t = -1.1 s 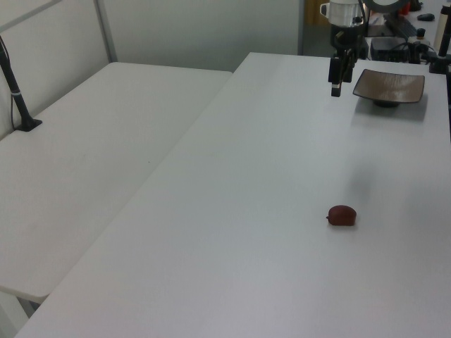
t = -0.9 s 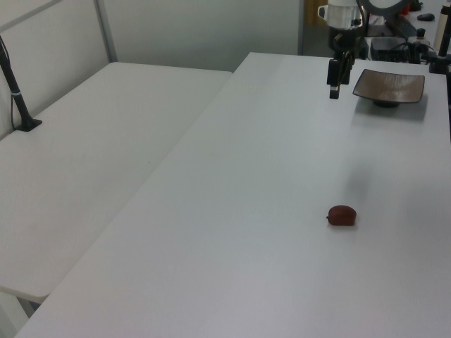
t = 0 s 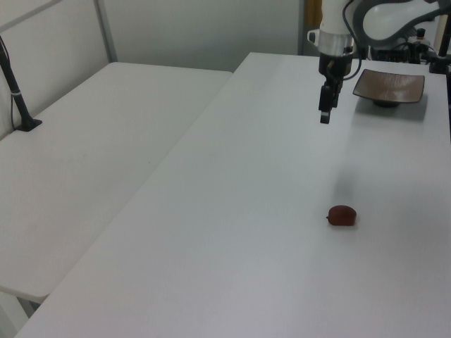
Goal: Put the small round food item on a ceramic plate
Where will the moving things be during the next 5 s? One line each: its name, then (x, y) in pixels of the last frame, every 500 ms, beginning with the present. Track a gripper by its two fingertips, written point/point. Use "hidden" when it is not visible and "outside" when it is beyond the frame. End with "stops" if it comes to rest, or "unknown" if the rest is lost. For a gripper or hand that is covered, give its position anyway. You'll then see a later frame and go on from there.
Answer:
small reddish-brown food item: (342, 215) (342, 215) (342, 215) (342, 215) (342, 215) (340, 214) (339, 197) (337, 157) (346, 116) (367, 83) (394, 86)
gripper: (333, 108)/(326, 123) (338, 132)/(335, 149) (347, 160)/(349, 179) (341, 189)/(343, 209) (341, 204)/(343, 224) (341, 214)/(341, 220) (339, 198)/(339, 202) (337, 158)/(338, 162) (343, 112)/(342, 116) (366, 80)/(366, 84) (376, 67)/(378, 81)

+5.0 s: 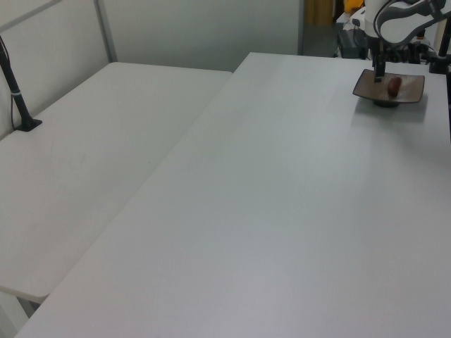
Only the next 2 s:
gripper: (376, 67)/(378, 81) (374, 61)/(374, 79) (389, 34)/(383, 44) (361, 52)/(350, 63) (343, 68)/(333, 81)

